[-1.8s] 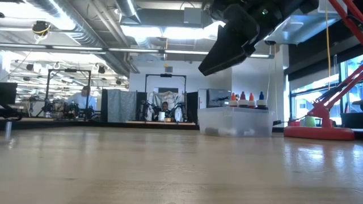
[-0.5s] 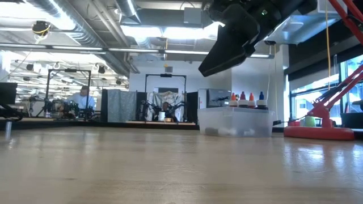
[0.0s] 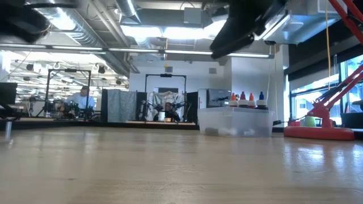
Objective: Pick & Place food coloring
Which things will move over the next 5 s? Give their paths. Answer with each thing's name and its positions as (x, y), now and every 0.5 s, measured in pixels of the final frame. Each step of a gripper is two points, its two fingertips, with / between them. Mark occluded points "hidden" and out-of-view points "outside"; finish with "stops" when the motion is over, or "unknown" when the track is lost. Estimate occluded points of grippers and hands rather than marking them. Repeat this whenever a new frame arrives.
robot's left gripper: outside (183, 53)/(185, 50) (215, 79)/(217, 76) (219, 105)/(221, 104) (216, 111)/(219, 110) (215, 111)/(219, 110) (230, 78)/(232, 73) (247, 92)/(253, 89) (236, 116)/(242, 116) (217, 122)/(223, 123) (196, 75)/(197, 69)
robot's right gripper: (210, 52)/(212, 59) (255, 60)/(259, 67) (250, 57)/(259, 66) (248, 56)/(257, 66) (247, 56)/(257, 65) (247, 56)/(257, 65) (263, 65)/(270, 72) (271, 72)/(281, 75) (271, 72)/(281, 75) (271, 72)/(281, 75) (299, 40)/(302, 49)

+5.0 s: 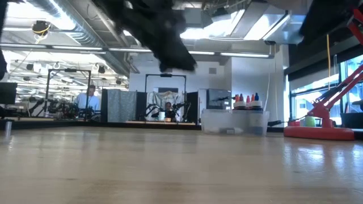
robot's left gripper: (196, 75)/(197, 69) (140, 2)/outside (117, 8)/outside (103, 9)/outside (97, 31)/(92, 22) (102, 47)/(99, 40) stops
robot's right gripper: (299, 40)/(302, 49) outside/(266, 16) (273, 28)/(267, 48) (278, 47)/(272, 64) (279, 54)/(276, 70) (280, 60)/(278, 76) (283, 64)/(282, 77) (285, 60)/(282, 71) (285, 60)/(282, 71) (293, 42)/(285, 54) (299, 37)/(288, 50)

